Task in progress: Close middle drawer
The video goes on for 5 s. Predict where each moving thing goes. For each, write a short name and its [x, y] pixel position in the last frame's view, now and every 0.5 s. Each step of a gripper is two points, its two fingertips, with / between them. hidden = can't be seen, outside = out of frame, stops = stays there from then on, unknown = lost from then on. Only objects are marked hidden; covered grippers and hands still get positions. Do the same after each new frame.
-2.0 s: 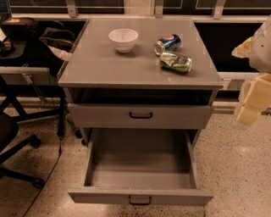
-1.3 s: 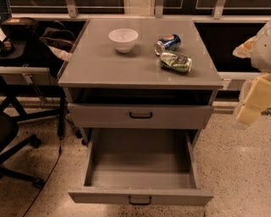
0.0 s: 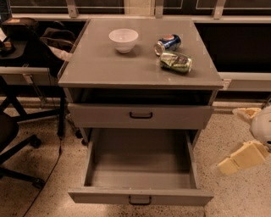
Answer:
robot gripper: [214, 171]/[233, 111] [209, 174]/[234, 117] [199, 189]/[227, 140] [194, 199]/[223, 156] [190, 208]/[218, 168] [188, 206]/[211, 176] [192, 194]/[200, 185] [196, 199]/[198, 196] [196, 212]/[198, 209] [191, 215]/[193, 213] [187, 215]/[189, 213]

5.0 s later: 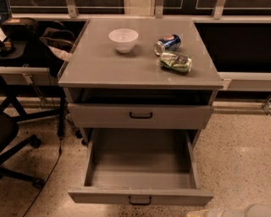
gray drawer with black handle: [140, 170] [140, 170] [140, 170] [140, 165] [140, 161] [140, 157] [140, 154] [140, 147] [140, 143] stops
robot gripper: [187, 215]/[189, 213] [185, 213]/[187, 211] [181, 206]/[183, 204] [178, 199]/[180, 197] [175, 191]/[176, 189] [172, 185]/[174, 183] [170, 179]/[172, 177] [167, 168]/[168, 166] [164, 160]/[165, 158] [160, 152]/[162, 150] [160, 153]/[162, 150]

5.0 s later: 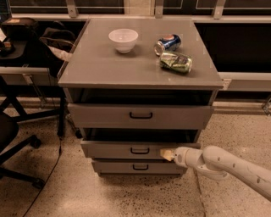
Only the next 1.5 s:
robot gripper: [160, 153]/[162, 150] [155, 152]/[164, 149] [149, 153]/[171, 144] [154, 160]/[179, 149]

